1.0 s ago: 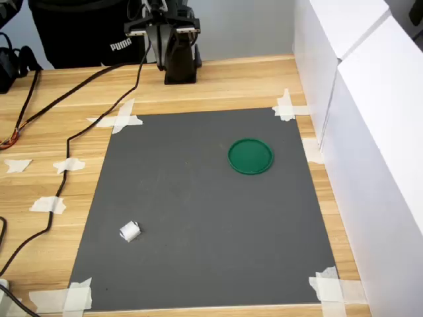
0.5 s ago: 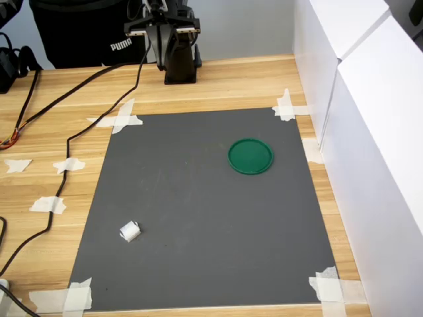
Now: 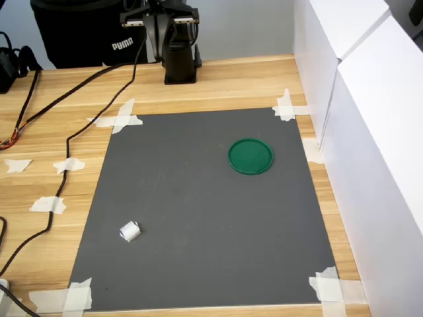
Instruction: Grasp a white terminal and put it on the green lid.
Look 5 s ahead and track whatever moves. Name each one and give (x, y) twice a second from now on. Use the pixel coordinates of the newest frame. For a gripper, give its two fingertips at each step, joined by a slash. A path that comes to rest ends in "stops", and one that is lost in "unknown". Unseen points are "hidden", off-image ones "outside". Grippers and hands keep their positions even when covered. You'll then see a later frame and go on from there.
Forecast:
gripper: (161, 61)/(161, 61) (148, 34)/(148, 34) (146, 59)/(146, 59) (144, 87)/(131, 89) (141, 98)/(83, 111) (116, 141)/(60, 161) (134, 186)/(86, 208) (148, 205)/(107, 228) (152, 212)/(112, 234) (149, 219)/(110, 240) (143, 222)/(124, 232)

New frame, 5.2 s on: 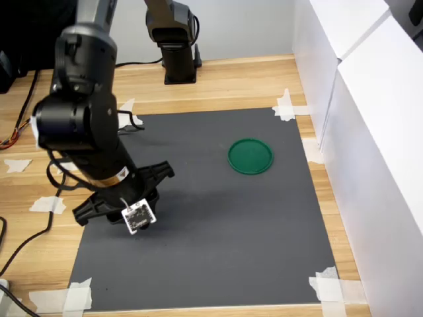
white terminal: hidden (174, 167) (225, 133) (252, 126) (250, 134) (248, 143) (245, 153) stops
gripper: (151, 210)/(133, 221) (178, 161)/(158, 173) (231, 126)/(218, 139) (260, 117)/(250, 129) (253, 129)/(243, 141) (252, 131)/(242, 146) (254, 119)/(239, 139) (180, 70)/(177, 71) (148, 58)/(148, 58) (149, 56)/(149, 56) (154, 73)/(154, 73)

